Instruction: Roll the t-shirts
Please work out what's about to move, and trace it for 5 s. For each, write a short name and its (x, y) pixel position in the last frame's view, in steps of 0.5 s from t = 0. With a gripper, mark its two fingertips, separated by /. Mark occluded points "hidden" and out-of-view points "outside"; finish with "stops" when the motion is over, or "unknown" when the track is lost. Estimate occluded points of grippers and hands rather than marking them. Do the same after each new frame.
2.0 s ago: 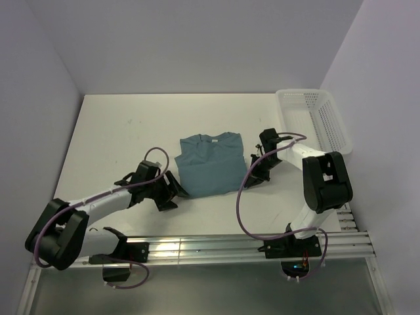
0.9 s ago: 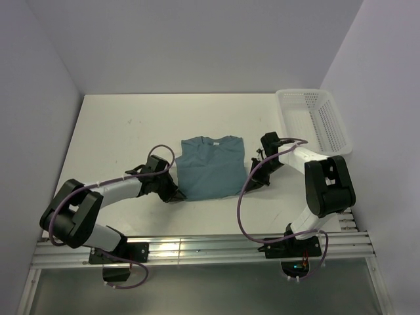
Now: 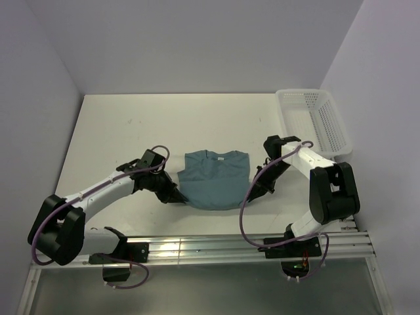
blue-grey t-shirt: (215, 180) (216, 174) (216, 167) (216, 162) (216, 161) (217, 158) (221, 154) (223, 154) (222, 161) (213, 179) (215, 179)
white plastic basket: (313, 123) (313, 123) (313, 123) (313, 123) (313, 123) (313, 123) (313, 123) (313, 123) (310, 118) (293, 116) (296, 120)
robot's left gripper: (186, 200)/(186, 200) (186, 184)/(186, 184) (183, 163)/(183, 163) (186, 150)/(186, 150) (190, 144)/(190, 144) (193, 140)/(193, 140) (198, 136)/(199, 133) (198, 138)/(199, 138) (197, 147)/(197, 147) (180, 169)/(180, 169) (178, 167)/(178, 167)
robot's right gripper: (248, 201)/(248, 201) (245, 190)/(245, 190) (244, 180)/(244, 180) (241, 170)/(241, 170) (240, 172)/(240, 172) (244, 165)/(244, 165) (247, 159)/(247, 159) (249, 163)/(249, 163) (248, 171)/(248, 171) (241, 185)/(241, 185) (245, 180)/(245, 180)

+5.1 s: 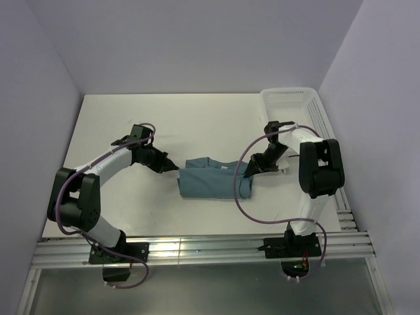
blue-grey t-shirt: (215, 179) (215, 179) (203, 178) (194, 178) (193, 173) stops
white plastic basket: (297, 121) (297, 120) (295, 118) (296, 117) (296, 114) (295, 108) (298, 108) stops
robot's left gripper: (178, 168)/(178, 168) (177, 168)/(177, 168) (161, 171)/(161, 171) (156, 169)/(156, 169) (155, 166)/(155, 166) (156, 160)/(156, 159) (153, 160)/(155, 150) (150, 160)/(154, 149) (155, 148)/(162, 139) (163, 145)/(171, 140) (173, 154)/(181, 150)
robot's right gripper: (246, 177)/(246, 177) (245, 175)/(245, 175) (230, 179)/(230, 179) (222, 176)/(222, 176) (221, 165)/(221, 165) (219, 154)/(221, 158) (224, 150)/(227, 157) (225, 145)/(232, 161) (219, 146)/(230, 153) (218, 166)/(229, 167) (217, 164)/(222, 165)

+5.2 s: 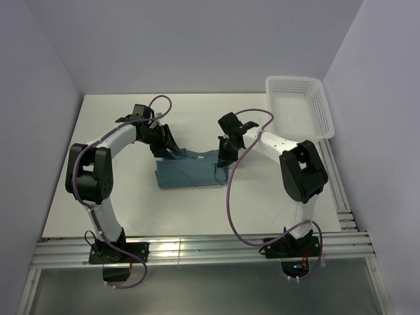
robot's left gripper: (173, 157)/(180, 152) (170, 159)/(178, 155) (169, 165)/(176, 163) (172, 170)/(172, 170) (167, 158)/(176, 157) (162, 172)/(172, 168) (167, 188)/(178, 183) (166, 188)/(184, 184) (174, 187)/(179, 186) (171, 190)/(181, 188) (176, 190)/(176, 190)
robot's right gripper: (219, 166)/(219, 166) (222, 165)/(222, 165) (222, 161)/(222, 161) (228, 160)/(228, 160) (229, 157)/(235, 159) (236, 171)/(242, 172) (231, 178)/(237, 178) (230, 173)/(237, 172) (230, 172)/(230, 172) (229, 171)/(229, 171) (230, 167)/(230, 167)

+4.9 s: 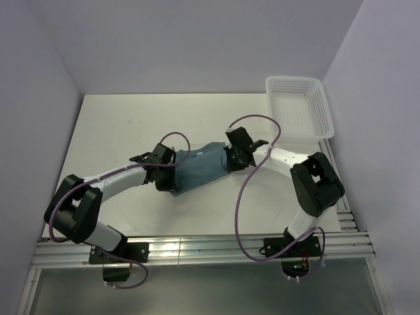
blue-grey t-shirt: (199, 167) (201, 165) (204, 163) (205, 164) (208, 165) (210, 167) (210, 169) (211, 170) (214, 171) (221, 175) (227, 175)
robot's left gripper: (176, 190)/(176, 190) (176, 187)/(176, 187) (177, 185)/(177, 185) (178, 186)/(178, 186) (190, 190)/(190, 190) (204, 192)/(204, 192) (206, 195)/(206, 195) (199, 200)/(208, 192) (190, 186)/(199, 179) (210, 170)/(214, 168) (222, 179)/(222, 179)
robot's right gripper: (229, 170)/(229, 170) (234, 166)/(234, 166) (239, 163)/(241, 163) (238, 157)/(249, 160) (226, 163)/(240, 176) (217, 166)/(228, 179) (214, 166)/(221, 175) (218, 165)/(220, 167) (224, 164)/(228, 165) (231, 168)/(235, 169) (236, 170)/(239, 171)

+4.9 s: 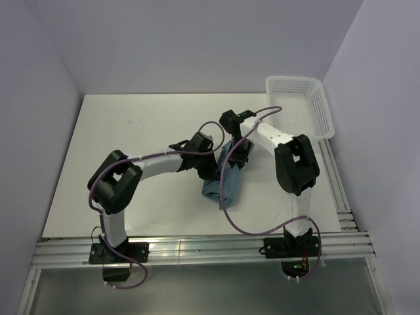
blue-grey t-shirt: (226, 175) (227, 175) (227, 175) (227, 176) (228, 177) (229, 177) (240, 187) (251, 196) (249, 194) stops
robot's left gripper: (221, 179)/(222, 178) (220, 184)/(220, 184) (205, 176)/(209, 175) (217, 181)/(218, 181) (228, 194)/(228, 194) (215, 200)/(216, 200) (198, 188)/(199, 188) (197, 190)/(198, 189) (224, 188)/(228, 188) (234, 195)/(242, 195) (242, 202)/(262, 204)
robot's right gripper: (235, 170)/(239, 170) (236, 171)/(239, 172) (237, 173)/(240, 173) (236, 173)/(239, 173) (236, 174)/(239, 174) (236, 174)/(239, 175) (247, 185)/(251, 185) (260, 191)/(263, 191) (258, 191)/(263, 190) (251, 188)/(258, 187) (250, 187)/(258, 186)

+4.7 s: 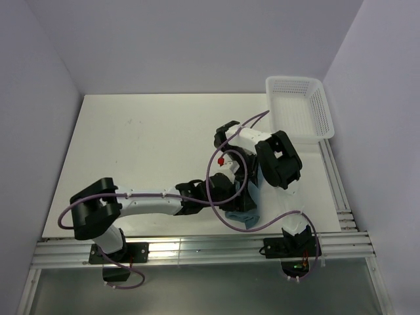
blue-grey t-shirt: (248, 192) (248, 192) (248, 192) (246, 192) (242, 189) (241, 188) (240, 188) (240, 188) (239, 189) stops
robot's left gripper: (240, 204)/(256, 206) (242, 203)/(262, 207) (242, 204)/(263, 211) (241, 208)/(247, 210) (232, 207)/(235, 207) (233, 208)/(235, 207) (232, 208)/(234, 207) (231, 208)/(233, 207) (231, 208)/(233, 207) (227, 208)/(229, 207) (230, 211)/(232, 209)
robot's right gripper: (250, 187)/(257, 187) (250, 187)/(258, 186) (250, 187)/(257, 186) (249, 187)/(256, 186) (243, 186)/(252, 186) (233, 172)/(249, 174) (248, 159)/(265, 161) (251, 158)/(266, 162) (255, 162)/(255, 162) (252, 160)/(252, 160) (251, 162)/(251, 162)

